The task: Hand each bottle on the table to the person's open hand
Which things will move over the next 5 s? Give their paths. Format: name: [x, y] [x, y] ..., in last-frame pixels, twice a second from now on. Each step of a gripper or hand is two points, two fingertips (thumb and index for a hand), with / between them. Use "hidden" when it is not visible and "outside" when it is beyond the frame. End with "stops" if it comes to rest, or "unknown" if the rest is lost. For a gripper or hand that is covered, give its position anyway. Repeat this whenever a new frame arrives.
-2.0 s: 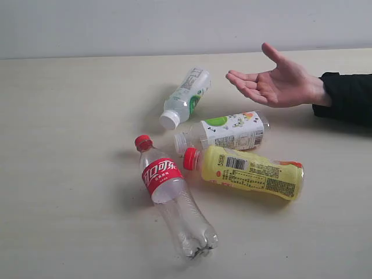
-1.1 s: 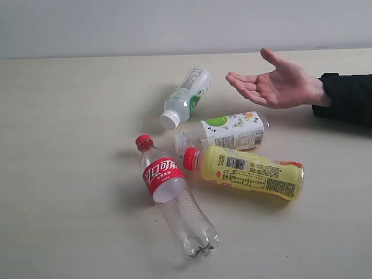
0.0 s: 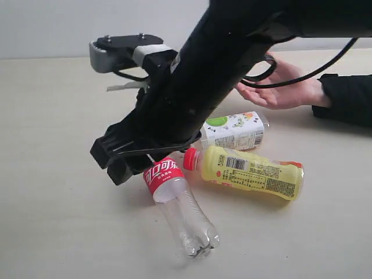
clear cola bottle with red label: [177, 197] [177, 197] [171, 199] [166, 202] [162, 201] [162, 191] [210, 103] [290, 66] [281, 62] [276, 67] [274, 77]
person's hand: [265, 51]/[230, 74] [264, 51]/[230, 74] [264, 51]/[230, 74] [264, 51]/[230, 74] [264, 51]/[230, 74] [263, 52]/[230, 75] [262, 53]/[229, 76] [264, 53]/[228, 76] [266, 53]/[229, 73] [268, 52]/[232, 71] [270, 52]/[236, 69]
robot's right gripper: [111, 179]/[149, 159] [135, 199]/[172, 175] [144, 206]/[179, 182] [142, 211]/[177, 189] [141, 209]/[174, 190] [144, 205]/[175, 186] [191, 93]/[232, 76] [276, 62]/[316, 53] [265, 66]/[296, 59] [254, 88]/[280, 81] [256, 90]/[282, 84]

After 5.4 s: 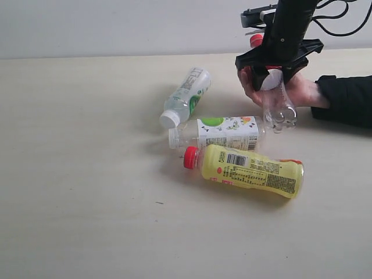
clear cola bottle with red label: [272, 85] [271, 83] [274, 78] [317, 33] hidden hidden hidden hidden hidden hidden hidden
person's hand: [272, 51]/[239, 67] [273, 49]/[240, 66] [277, 38]/[243, 55] [311, 0]/[285, 1] outside outside outside outside [345, 0]/[292, 0] [264, 42]/[225, 75] [264, 42]/[225, 77]
robot's right gripper: [256, 90]/[283, 83] [252, 88]/[285, 80] [263, 52]/[303, 43] [353, 5]/[353, 5] outside outside outside outside outside outside [324, 71]/[325, 71]

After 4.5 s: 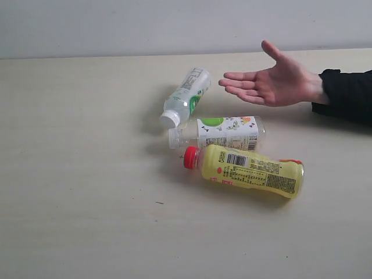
yellow bottle with red cap: [247, 170] [247, 170] [247, 170] [247, 170] [247, 171] [247, 171] [253, 175] [261, 156] [283, 83] [297, 47] [278, 63]
robot's right gripper: outside [324, 71]/[325, 71] [286, 115]/[287, 106] [252, 160]/[257, 128] [250, 180]/[256, 150] [246, 192]/[253, 164] [251, 202]/[259, 178] [252, 181]/[268, 159] [258, 106]/[292, 90] [278, 51]/[317, 39] [250, 71]/[282, 63]

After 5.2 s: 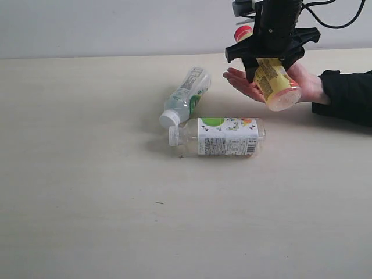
yellow bottle with red cap: [270, 72] [270, 83] [269, 82] [268, 80] [271, 75] [284, 63] hidden hidden hidden hidden hidden
person's hand: [269, 45]/[229, 69] [272, 48]/[230, 68] [274, 49]/[231, 67] [276, 50]/[233, 67] [278, 45]/[238, 61] [281, 30]/[248, 46] outside outside outside outside outside
robot's right gripper: [249, 81]/[280, 74] [251, 91]/[281, 84] [250, 90]/[283, 81] [247, 83]/[286, 72] [244, 77]/[290, 64] [279, 28]/[280, 28] outside outside stops

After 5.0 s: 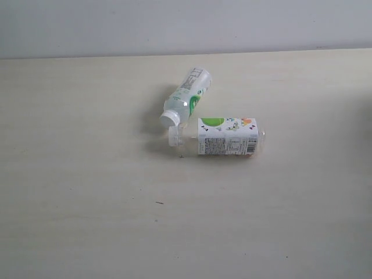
clear bottle with white butterfly label: [220, 137] [220, 137] [220, 137] [220, 137] [220, 137] [220, 137] [220, 137] [220, 136] [220, 135] [228, 138] [229, 127]
white-capped bottle with green label: [187, 96] [187, 96] [187, 96] [187, 96] [187, 96] [187, 96] [187, 96] [187, 96] [186, 96] [180, 96] [178, 95]
person's hand: outside [343, 0]/[299, 1] [258, 51]/[225, 76] [260, 47]/[225, 76] [262, 44]/[226, 75] [261, 45]/[226, 76] [259, 49]/[227, 77] [258, 52]/[227, 78] stops
robot's right gripper: outside outside outside outside [303, 68]/[303, 67] [224, 114]/[220, 88] [212, 138]/[209, 105] [215, 149]/[211, 115] [214, 149]/[213, 124] [225, 158]/[226, 134] [218, 141]/[222, 116]

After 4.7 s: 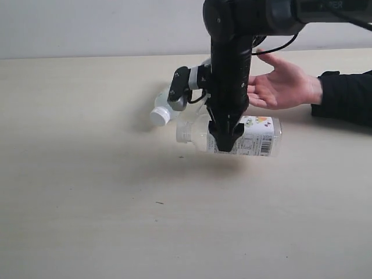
clear bottle with white butterfly label: [232, 135] [228, 121] [239, 70] [257, 69] [275, 67] [292, 66] [282, 77] [277, 79] [276, 76] [274, 76] [276, 69]
person's hand: [257, 51]/[227, 78] [257, 52]/[227, 78] [257, 53]/[227, 77] [258, 53]/[227, 76] [259, 53]/[227, 75] [259, 53]/[227, 73] [262, 53]/[229, 71] [265, 52]/[230, 70] [268, 51]/[231, 70] [273, 50]/[236, 65] [279, 47]/[240, 57]
robot's right gripper: [225, 151]/[227, 126] [217, 136]/[222, 111] [213, 76]/[240, 55] [314, 53]/[358, 31] [318, 69]/[358, 60] [266, 59]/[298, 56] [257, 70]/[286, 68] [255, 75]/[284, 73] [252, 71]/[286, 70] [251, 71]/[289, 69] [269, 38]/[305, 33]

